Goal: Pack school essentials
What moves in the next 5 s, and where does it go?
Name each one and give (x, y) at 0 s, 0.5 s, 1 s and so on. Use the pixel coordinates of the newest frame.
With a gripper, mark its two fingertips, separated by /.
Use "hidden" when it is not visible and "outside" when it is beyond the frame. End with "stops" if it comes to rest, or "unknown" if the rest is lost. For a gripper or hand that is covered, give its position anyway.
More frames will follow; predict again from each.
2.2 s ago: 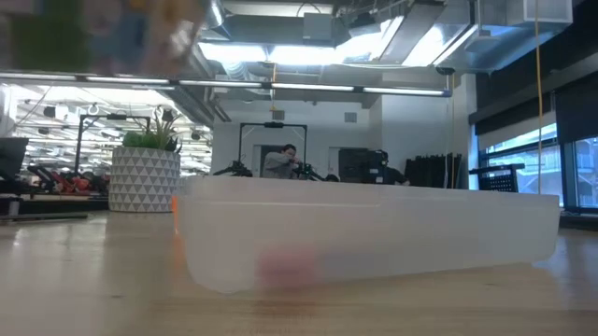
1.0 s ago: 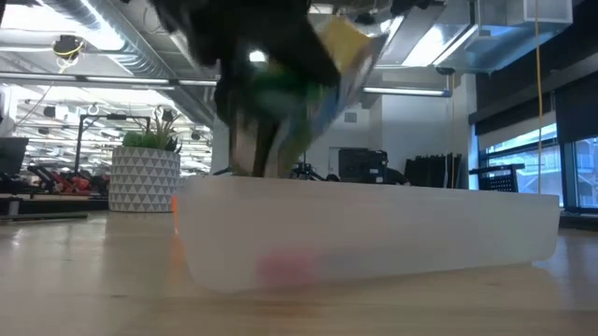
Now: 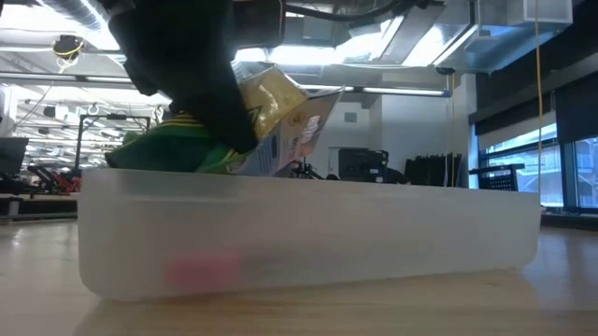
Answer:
translucent plastic pencil case: (299, 231) (293, 231) (287, 231) (287, 231) (276, 231) (271, 231) (271, 231) (271, 231) (271, 231) (267, 228) (262, 226)
green and yellow crayon box: (227, 142) (224, 145) (221, 148) (218, 148) (217, 171) (230, 208) (243, 233) (243, 233) (243, 233) (234, 232) (226, 230)
pink eraser: (202, 273) (191, 272) (180, 271) (180, 271) (165, 273) (158, 273) (158, 273) (158, 273) (158, 273) (152, 265) (146, 256)
robot's left gripper: (252, 183)/(247, 154) (250, 184)/(243, 157) (246, 188)/(238, 164) (244, 188)/(235, 163) (240, 189)/(226, 160) (246, 179)/(231, 127) (211, 137)/(207, 93) (214, 172)/(203, 149) (215, 196)/(202, 181) (223, 197)/(215, 187) (236, 193)/(231, 192)
robot's right gripper: outside/(397, 12) outside outside outside outside outside outside outside stops

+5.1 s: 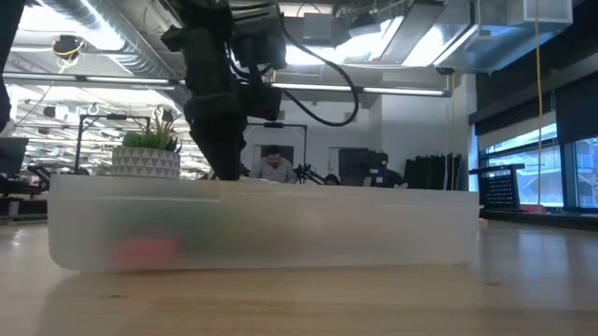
black pencil with orange eraser cap: (33, 217) (33, 217) (33, 217) (33, 217) (33, 217) (33, 217) (33, 217) (33, 217) (33, 217) (27, 219) (24, 202)
robot's left gripper: (236, 193)/(233, 192) (158, 148)/(175, 137) (52, 134)/(72, 126) outside outside outside outside outside outside outside outside

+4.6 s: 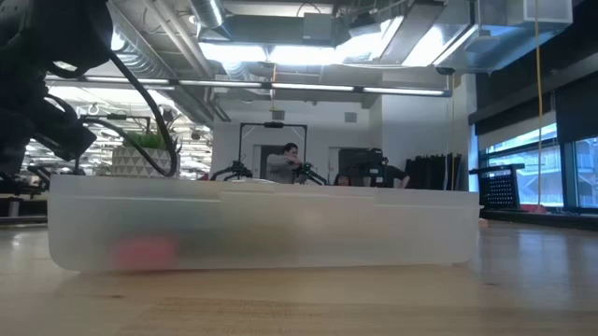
black pencil with orange eraser cap: (26, 219) (23, 198) (99, 112) (237, 41) (248, 96) (241, 130) (240, 163) (235, 219) (234, 237) stops
robot's left gripper: outside outside (54, 112)/(53, 110) (158, 61)/(157, 58) (115, 144)/(111, 141) (112, 179)/(106, 175) (122, 185)/(103, 172) (115, 184)/(96, 163) (196, 101)/(195, 86) (226, 64)/(227, 51) (235, 60)/(236, 48)
robot's right gripper: outside outside outside outside/(391, 10) (396, 2)/(388, 12) outside/(389, 11) outside/(389, 11) outside outside outside/(513, 1) outside

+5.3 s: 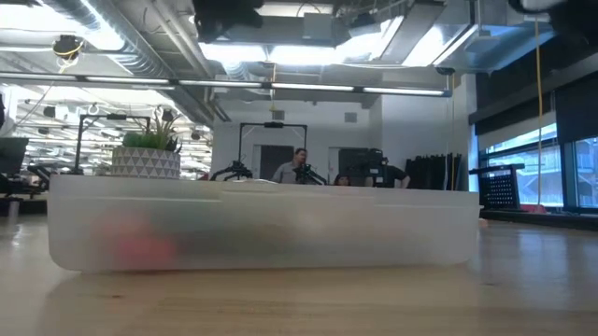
robot's left gripper: (262, 23)/(262, 7) (266, 18)/(266, 2) (267, 18)/(266, 2) (266, 17)/outside stops

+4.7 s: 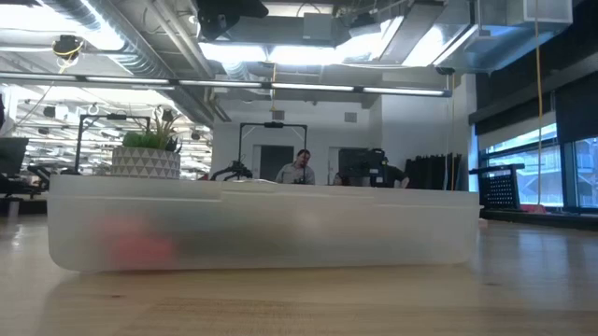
blue eraser: hidden hidden (581, 119) (445, 77) (391, 100) (390, 160) (397, 207) (396, 224) (391, 251) stops
robot's left gripper: (266, 13)/outside (266, 13)/outside (266, 13)/outside (266, 14)/outside (265, 15)/outside (265, 15)/outside (264, 16)/outside (264, 16)/outside (264, 16)/outside (252, 23)/(250, 7) (239, 69)/(242, 61)
robot's right gripper: outside outside outside (464, 110)/(460, 121) (396, 107)/(382, 115) (395, 168)/(378, 174) (412, 218)/(394, 222) (413, 218)/(387, 224) (399, 175)/(367, 187) (367, 88)/(358, 105) (357, 70)/(361, 81)

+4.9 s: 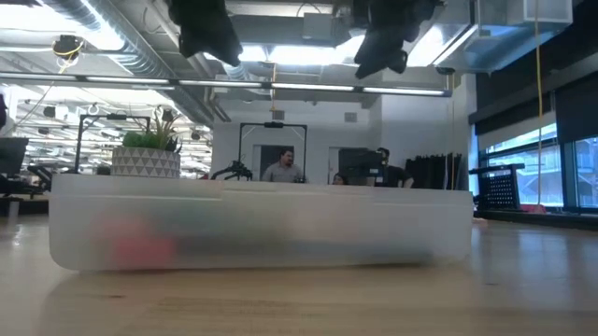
robot's left gripper: (239, 65)/(241, 56) (250, 76)/(253, 69) (264, 104)/(269, 100) stops
robot's right gripper: (357, 62)/(359, 76) (367, 101)/(375, 108) (355, 140)/(350, 141) (338, 188)/(332, 185) (331, 200)/(325, 196) (330, 213)/(324, 209) (332, 218)/(326, 215) (335, 221)/(331, 219) (336, 223)/(335, 223) (335, 208)/(334, 208) (331, 194)/(331, 194)

